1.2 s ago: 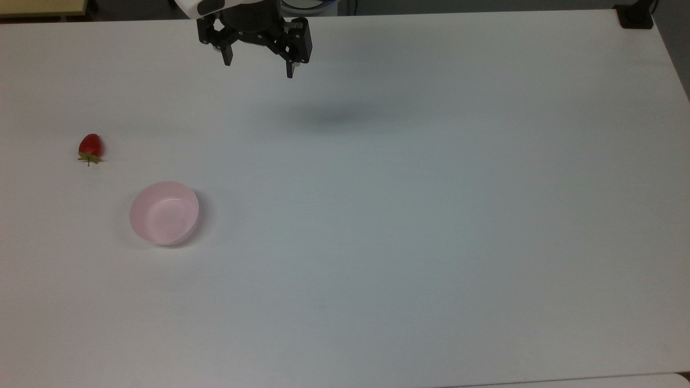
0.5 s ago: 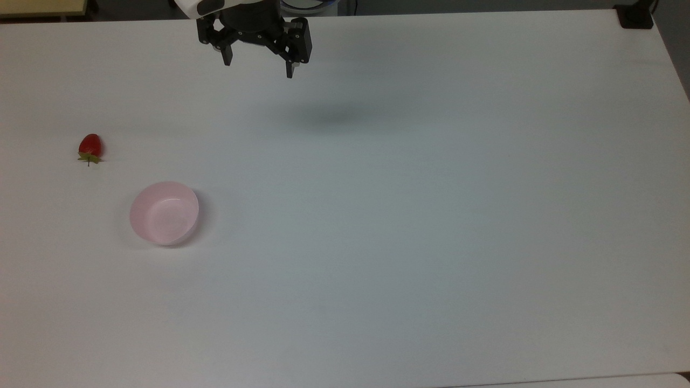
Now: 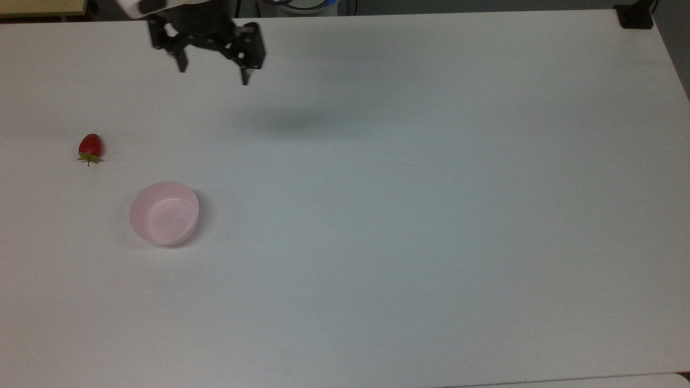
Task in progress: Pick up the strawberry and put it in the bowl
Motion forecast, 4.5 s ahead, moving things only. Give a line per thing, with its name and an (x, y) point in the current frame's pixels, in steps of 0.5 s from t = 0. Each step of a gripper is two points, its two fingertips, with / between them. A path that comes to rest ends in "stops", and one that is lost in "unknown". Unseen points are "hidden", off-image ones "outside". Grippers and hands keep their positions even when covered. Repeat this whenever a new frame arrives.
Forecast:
red strawberry: (91, 149) (91, 149) (91, 149) (92, 149) (93, 154) (106, 171) (147, 201) (162, 217) (179, 213) (182, 212)
gripper: (185, 68)/(241, 78) (87, 100)/(138, 114) (65, 127)/(111, 134) (78, 149)/(113, 151) (79, 152)/(101, 154) (102, 170)/(126, 175) (141, 201)/(163, 208) (149, 206)/(184, 217) (177, 194)/(228, 206) (229, 133)/(285, 141)

